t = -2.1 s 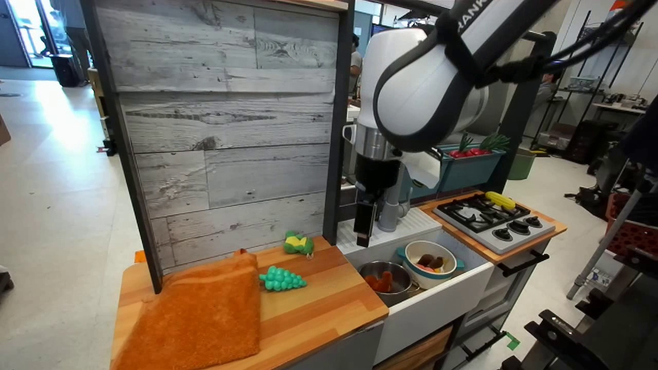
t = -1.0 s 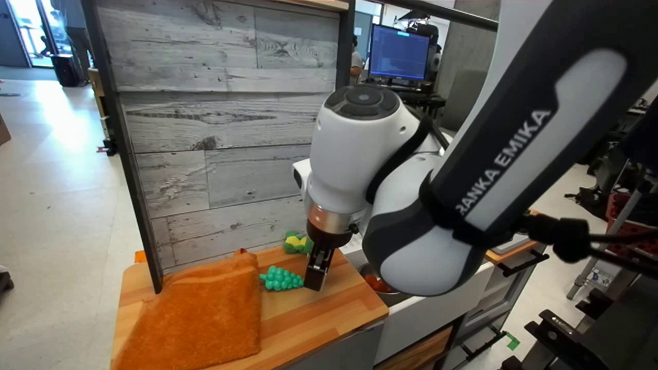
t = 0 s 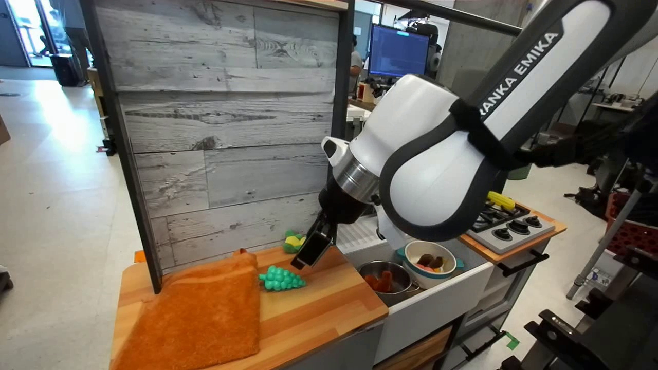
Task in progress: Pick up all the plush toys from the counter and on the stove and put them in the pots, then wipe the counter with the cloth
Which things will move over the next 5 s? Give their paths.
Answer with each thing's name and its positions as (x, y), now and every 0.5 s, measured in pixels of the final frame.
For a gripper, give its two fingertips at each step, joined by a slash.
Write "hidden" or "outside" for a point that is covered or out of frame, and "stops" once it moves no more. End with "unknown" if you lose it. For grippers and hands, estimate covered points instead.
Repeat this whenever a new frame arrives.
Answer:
teal toy grapes: (282, 279) (282, 279) (282, 277) (282, 275) (290, 274) (357, 249) (434, 237) (457, 251) (456, 264) stops
gripper: (311, 236)/(297, 265) (313, 248)/(301, 280) (297, 259)/(289, 297) (286, 270)/(281, 294) (292, 271)/(290, 289) (355, 234)/(353, 251) (452, 239)/(449, 252) (464, 239)/(459, 252) (445, 223)/(435, 249) (409, 216)/(402, 247) (359, 200)/(353, 236)

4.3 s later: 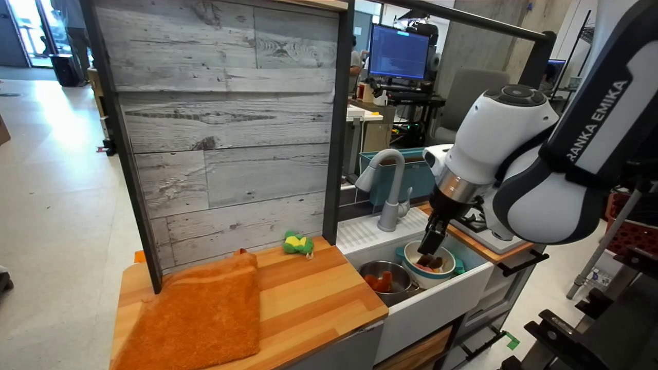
green and yellow plush toy: (298, 245) (298, 245) (298, 245) (298, 245) (298, 245) (298, 245) (297, 247) (304, 251) (348, 253) (366, 261) (384, 268)
gripper: (432, 223)/(423, 252) (385, 194)/(379, 229) (348, 206)/(341, 243) (343, 216)/(338, 254) (324, 222)/(320, 259) (305, 230)/(299, 268) (296, 241)/(292, 258) (294, 250)/(293, 256) (353, 248)/(352, 253) (392, 254)/(391, 266) (387, 237)/(386, 271)

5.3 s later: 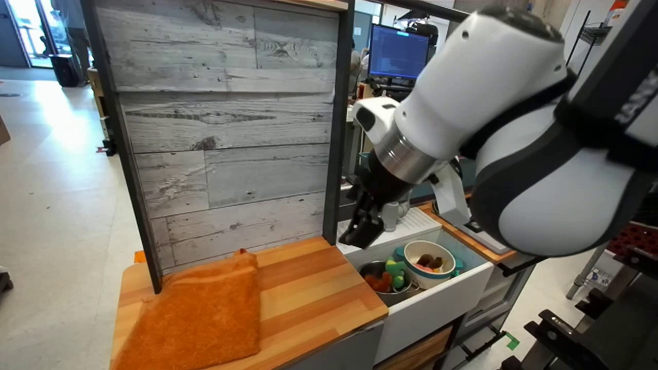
orange cloth: (198, 318) (198, 318) (198, 318) (198, 318) (198, 318) (198, 318) (198, 318) (200, 329) (251, 311) (286, 291) (292, 288)
gripper: (350, 200)/(345, 241) (340, 194)/(333, 235) (317, 253)/(304, 291) (268, 223)/(250, 248) (269, 237)/(250, 264) (229, 264)/(201, 308) (231, 275)/(203, 320) (252, 320)/outside (294, 318)/(266, 361) (318, 269)/(291, 303) (313, 245)/(286, 279)

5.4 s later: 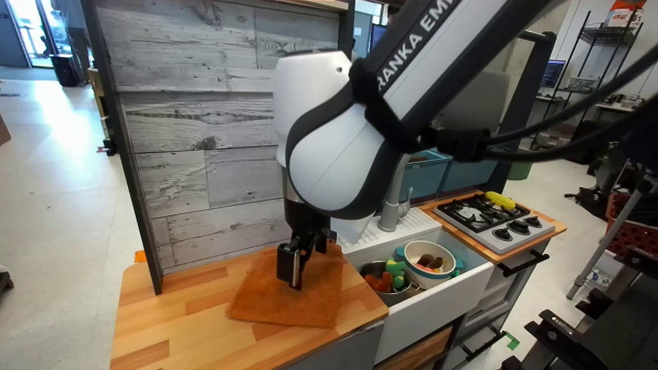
orange cloth: (292, 288) (290, 289) (264, 300) (209, 321) (211, 329) (278, 303) (292, 303) (170, 351) (182, 348) (272, 313) (249, 326)
gripper: (320, 252)/(297, 285) (321, 254)/(301, 285) (309, 278)/(291, 316) (259, 277)/(236, 321) (253, 303)/(222, 350) (323, 279)/(295, 311) (329, 282)/(307, 320) (233, 305)/(201, 358) (252, 309)/(217, 356) (320, 294)/(290, 327) (312, 296)/(287, 336)

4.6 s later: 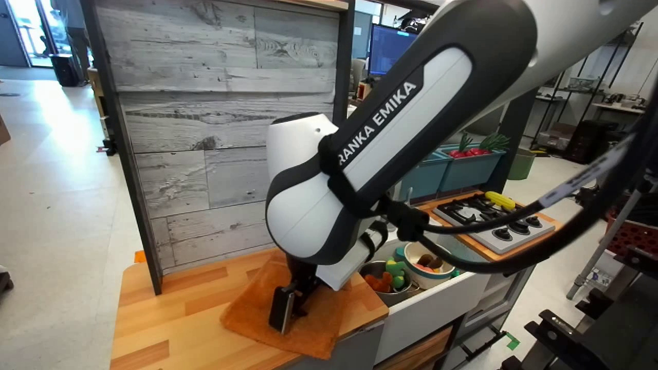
orange cloth: (290, 306) (239, 330) (185, 351) (251, 312) (303, 305) (301, 312) (294, 312) (285, 312) (220, 337) (176, 353) (270, 316)
gripper: (329, 296)/(300, 329) (292, 298)/(266, 340) (240, 313)/(204, 361) (296, 297)/(263, 331) (342, 295)/(313, 326) (334, 277)/(307, 312) (333, 291)/(306, 329) (326, 292)/(299, 331) (257, 298)/(220, 341) (223, 345)/outside (319, 304)/(285, 336)

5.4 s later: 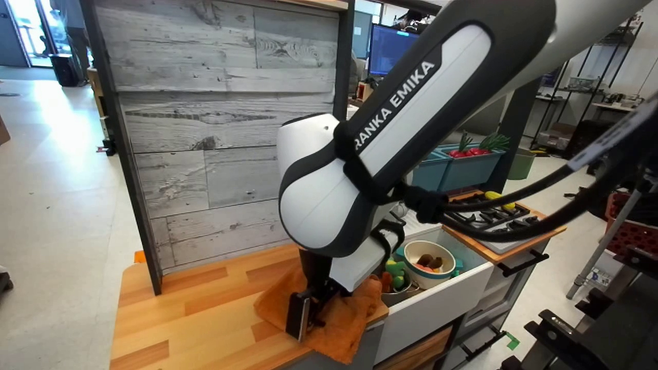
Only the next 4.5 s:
orange cloth: (321, 307) (260, 332) (272, 325) (328, 301) (308, 303) (289, 304) (273, 310) (262, 320) (275, 314) (320, 297)
gripper: (350, 305)/(320, 339) (280, 322)/outside (312, 306)/(280, 346) (359, 294)/(331, 329) (267, 309)/(232, 361) (268, 306)/(235, 353) (346, 284)/(318, 316) (311, 298)/(284, 340) (305, 298)/(278, 340) (372, 284)/(345, 317)

